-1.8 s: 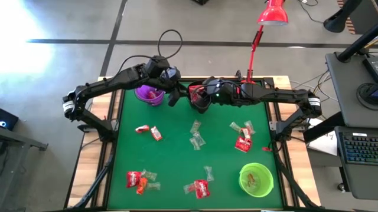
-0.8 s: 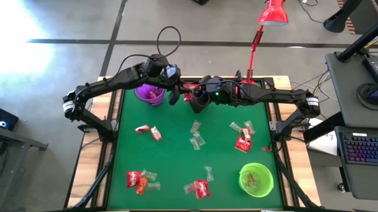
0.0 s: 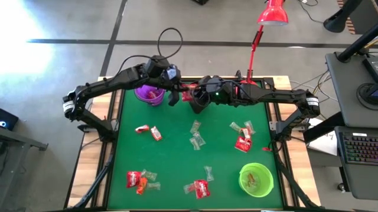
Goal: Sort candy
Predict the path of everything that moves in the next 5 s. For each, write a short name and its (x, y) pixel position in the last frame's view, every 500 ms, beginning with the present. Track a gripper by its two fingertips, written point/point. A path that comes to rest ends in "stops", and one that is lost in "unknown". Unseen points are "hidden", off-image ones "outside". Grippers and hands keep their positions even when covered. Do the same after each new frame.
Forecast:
red candy packet: (188, 92) (169, 87) (157, 85) hidden hidden (153, 92) stops
robot's left gripper: (188, 88)/(188, 88) (168, 82)/(168, 82) (152, 79)/(152, 79) (150, 86)/(150, 86) (152, 84)/(153, 86) (150, 80)/(153, 84) (160, 80)/(162, 84) (162, 89)/(164, 92) (163, 90)/(164, 94) stops
robot's right gripper: (191, 92)/(194, 89) (193, 88)/(198, 83) (199, 85)/(203, 81) (202, 82)/(206, 78) (208, 83)/(212, 79) (229, 88)/(234, 84) (244, 108)/(249, 106) (243, 122)/(247, 119) (243, 132)/(248, 131) (244, 135)/(249, 134) (242, 138)/(246, 136)

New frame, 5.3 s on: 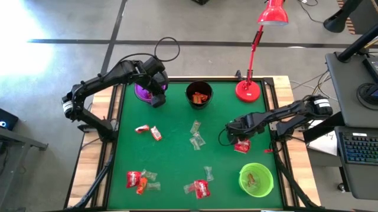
small orange and white candy: (242, 137) (232, 117) (225, 99) (219, 91) (213, 90) (209, 91) (205, 91) (202, 90) (199, 88) (197, 89) (197, 92)
robot's left gripper: (164, 93)/(165, 97) (174, 86)/(175, 90) (191, 95)/(190, 98) (201, 96)/(200, 99) (205, 93)/(204, 96) (206, 91)/(204, 94) (205, 93)/(205, 93) (204, 90)/(204, 90) (198, 85)/(198, 85) (197, 88)/(197, 88) (197, 89)/(197, 90)
robot's right gripper: (242, 137)/(242, 137) (232, 126)/(233, 126) (223, 103)/(223, 102) (215, 97)/(215, 96) (207, 97)/(208, 96) (204, 98)/(204, 97) (204, 97)/(204, 97) (205, 97)/(209, 93) (211, 96)/(215, 92) (213, 93)/(217, 89) (213, 93)/(217, 89)

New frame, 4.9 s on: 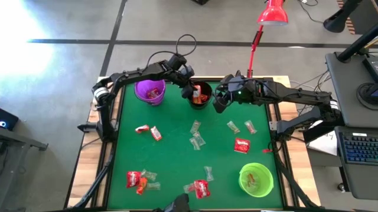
robot's left gripper: (197, 89)/(197, 90) (194, 89)/(195, 92) (187, 86)/(186, 89) (172, 94)/(172, 97) (157, 109)/(158, 113) (146, 134)/(145, 137) (141, 144)/(141, 150) (146, 149)/(146, 156) (148, 160)/(148, 167) (146, 166)/(146, 173) (149, 169)/(149, 175)
robot's right gripper: (213, 93)/(217, 89) (217, 96)/(221, 92) (233, 105)/(238, 101) (233, 107)/(238, 103) (230, 106)/(235, 103) (227, 106)/(232, 102) (227, 109)/(232, 106) (230, 117)/(234, 113) (231, 119)/(235, 114) (231, 123)/(234, 118) (231, 124)/(234, 119)

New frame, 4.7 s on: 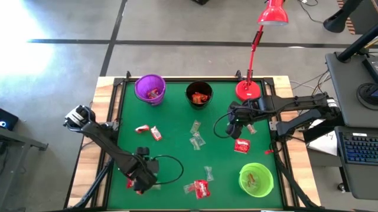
clear wrapped candy: hidden hidden hidden hidden hidden hidden (195, 126) (196, 123) (199, 120) (202, 119) (204, 119)
robot's left gripper: (147, 167)/(147, 174) (149, 169)/(149, 176) (149, 172)/(149, 178) (149, 175)/(149, 176) (157, 173)/(157, 173) (175, 148)/(175, 148) (192, 131)/(192, 131) (198, 123)/(198, 123) (200, 119)/(200, 119) (203, 119)/(203, 119) (203, 116)/(203, 117)
robot's right gripper: (231, 124)/(234, 119) (231, 124)/(234, 119) (231, 124)/(235, 119) (231, 125)/(235, 121) (231, 128)/(234, 123) (223, 140)/(225, 134) (210, 140)/(210, 133) (204, 128)/(205, 121) (199, 126)/(200, 118) (197, 122)/(198, 117) (198, 119)/(198, 119)

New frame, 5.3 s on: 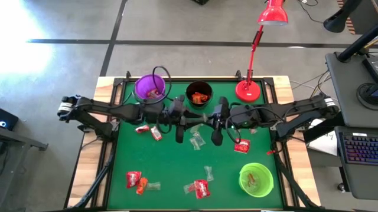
clear wrapped candy: (205, 119) (215, 132) (231, 153) (243, 168) (251, 175) (253, 178) (252, 181) hidden (252, 181) stops
robot's left gripper: (203, 117)/(204, 121) (199, 111)/(199, 118) (195, 110)/(196, 117) (195, 110)/(195, 117) (194, 111)/(194, 118) (192, 112)/(193, 119) (190, 112)/(190, 119) (187, 112)/(188, 119) (185, 113)/(185, 120) stops
robot's right gripper: (200, 120)/(200, 119) (211, 134)/(211, 134) (230, 158)/(230, 158) (244, 175)/(244, 175) (252, 183)/(252, 182) (259, 186)/(261, 183) (255, 187)/(259, 182) (241, 169)/(244, 164) (240, 149)/(242, 143) (240, 147)/(240, 141) (240, 146)/(241, 140)

